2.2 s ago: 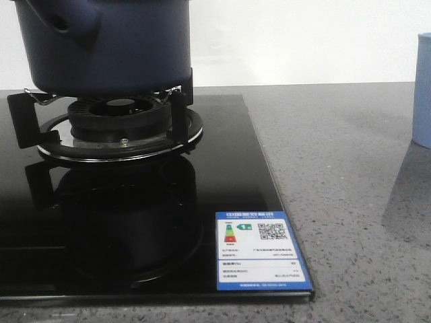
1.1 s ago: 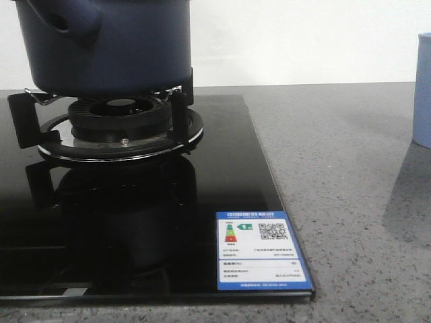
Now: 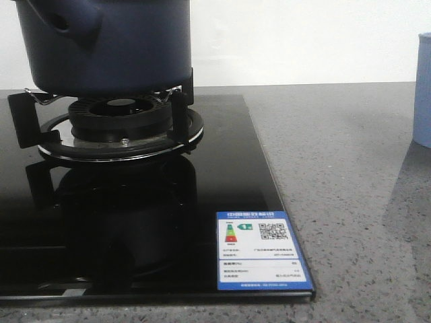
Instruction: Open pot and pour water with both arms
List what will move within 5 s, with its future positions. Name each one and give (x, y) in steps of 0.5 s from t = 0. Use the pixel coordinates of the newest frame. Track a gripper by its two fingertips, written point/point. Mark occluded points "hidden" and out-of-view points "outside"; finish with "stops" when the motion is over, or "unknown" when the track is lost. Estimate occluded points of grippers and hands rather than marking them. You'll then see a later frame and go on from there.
light blue ribbed cup: (424, 92) (424, 92) (424, 92) (425, 92) (418, 68) (391, 10) (326, 6) (261, 2) hidden hidden hidden
right gripper: outside outside (416, 110)/(429, 94) (415, 109)/(428, 96) (403, 80)/(414, 70) (359, 9)/(374, 3) outside outside outside outside outside

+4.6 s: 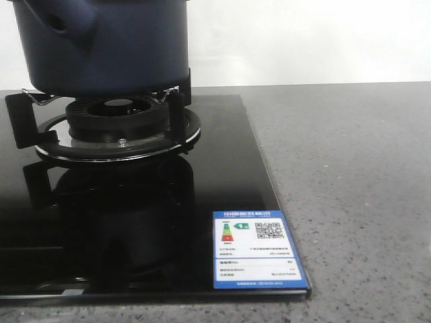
light blue ribbed cup: hidden hidden hidden hidden hidden hidden hidden hidden hidden (424, 68) (415, 93)

